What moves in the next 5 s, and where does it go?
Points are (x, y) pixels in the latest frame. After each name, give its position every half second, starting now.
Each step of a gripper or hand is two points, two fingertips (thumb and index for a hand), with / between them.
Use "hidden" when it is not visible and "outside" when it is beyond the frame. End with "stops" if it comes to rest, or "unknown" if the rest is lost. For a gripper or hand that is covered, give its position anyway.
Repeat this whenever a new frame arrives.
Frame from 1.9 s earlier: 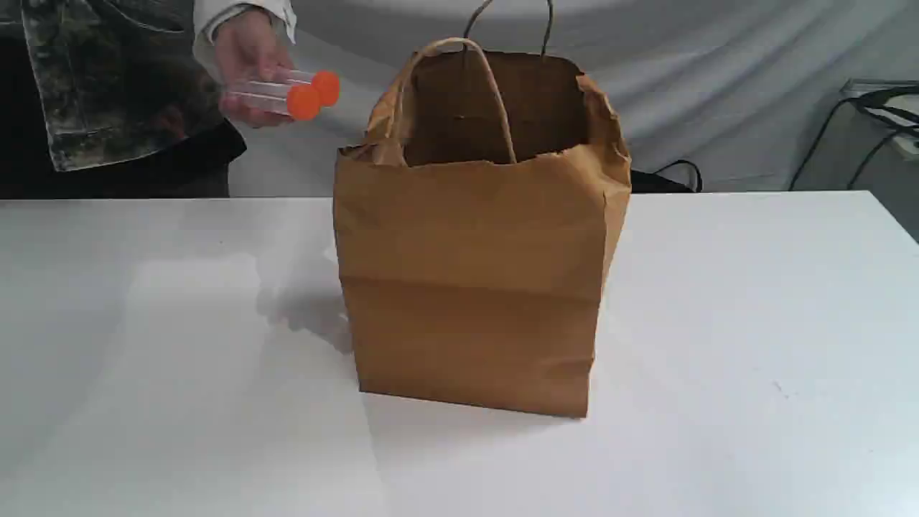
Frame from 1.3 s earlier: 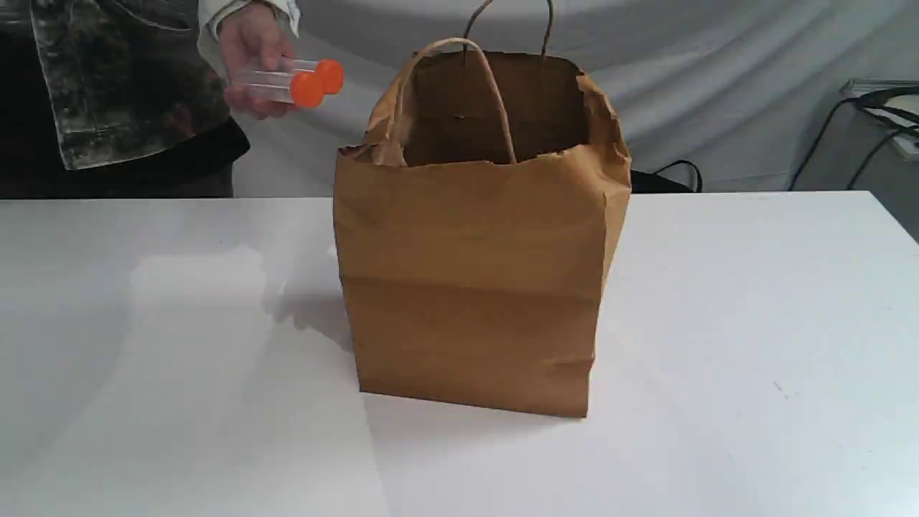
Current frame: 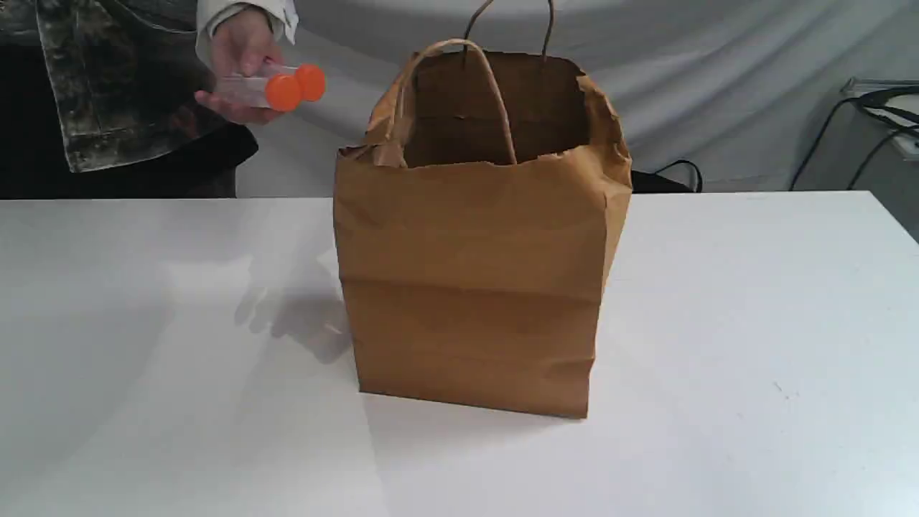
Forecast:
clear tube with orange cap: (258, 92) (268, 92) (277, 92) (277, 94) (279, 96) (281, 96) (283, 97) stops
clear tube with orange cap: (283, 80) (291, 81) (299, 82) (300, 84) (301, 86) (303, 86) stops
left gripper: outside outside outside outside (398, 24)/(392, 37) (430, 58)/(423, 71) (443, 107)/(414, 126) (446, 107)/(406, 131) stops
human hand: (247, 73)/(273, 113) (258, 73)/(278, 115) (269, 73)/(283, 116) (271, 76)/(284, 119) (273, 78)/(287, 120) (274, 79)/(288, 121) (277, 79)/(289, 121) (279, 77)/(293, 118) stops

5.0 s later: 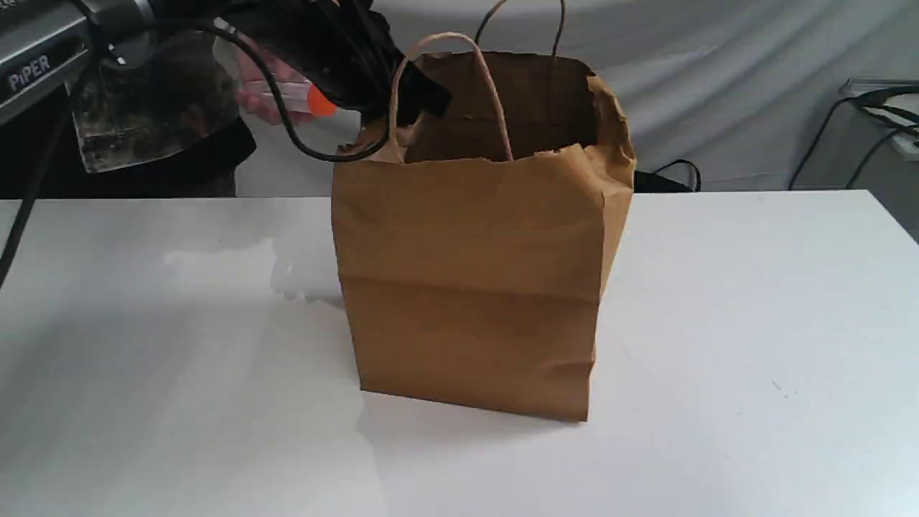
brown paper bag: (481, 231) (481, 231) (481, 231) (481, 234) (481, 234) (474, 239) (478, 237) (500, 227) (521, 216) (489, 214) (413, 202)
left gripper: (447, 105)/(405, 129) (447, 105)/(405, 129) (447, 105)/(405, 129) (447, 106)/(405, 131) (447, 106)/(405, 131) (420, 122)/(391, 140) (403, 124)/(383, 138) (401, 105)/(383, 120) (399, 86)/(382, 103) (355, 86)/(339, 106) (316, 69)/(297, 100)
right gripper: outside outside (554, 9)/(569, 1) (485, 146)/(515, 98) (474, 128)/(505, 86) (441, 139)/(461, 114) (428, 128)/(441, 113) (447, 80)/(457, 70) (466, 33)/(473, 26) (443, 4)/(453, 0) (429, 74)/(441, 65)
human hand: (283, 79)/(297, 121) (284, 74)/(298, 117) (284, 70)/(299, 116) (287, 73)/(302, 118) (290, 75)/(304, 119) (288, 73)/(301, 117) (306, 65)/(319, 102) (353, 49)/(370, 71) (400, 33)/(422, 40) outside (230, 132)/(234, 158)

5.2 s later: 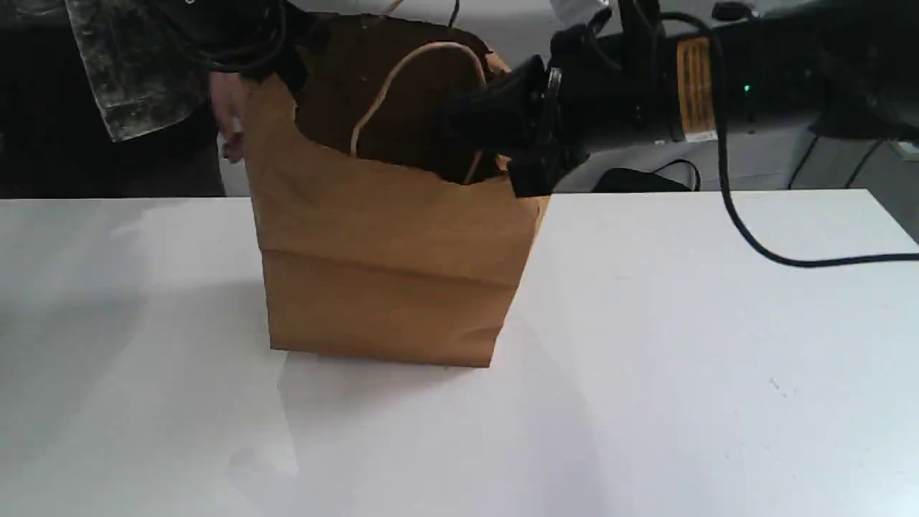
brown paper bag: (392, 191) (375, 215) stops
left gripper: (319, 50)/(297, 86) (324, 69)/(309, 89) outside outside outside outside outside outside outside outside outside
right gripper: (442, 121)/(452, 108) (419, 76)/(451, 37) (546, 64)/(568, 37) (672, 51)/(684, 37) outside outside outside outside outside outside outside
human hand: (230, 132)/(234, 158) (210, 105)/(217, 125) outside outside outside outside outside outside outside outside outside

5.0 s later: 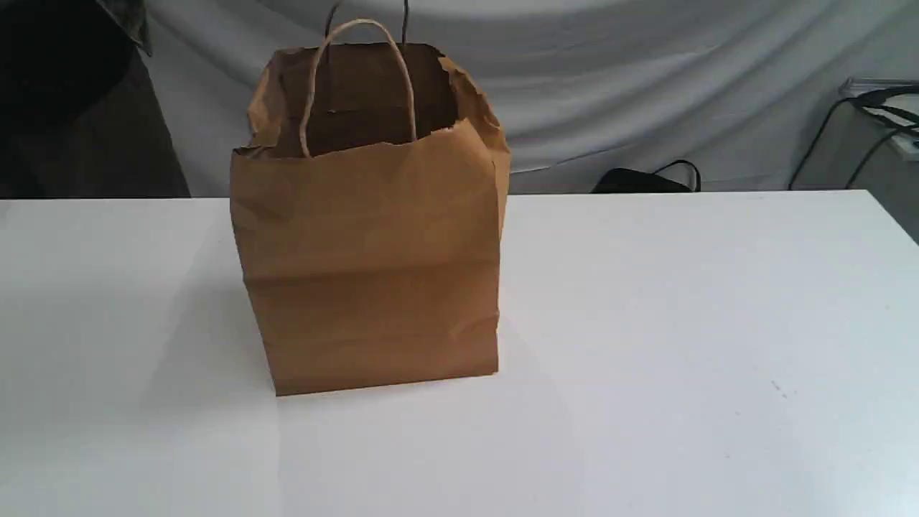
human hand: outside outside outside (158, 109)/(169, 121) (142, 65)/(149, 89) outside outside outside outside outside outside

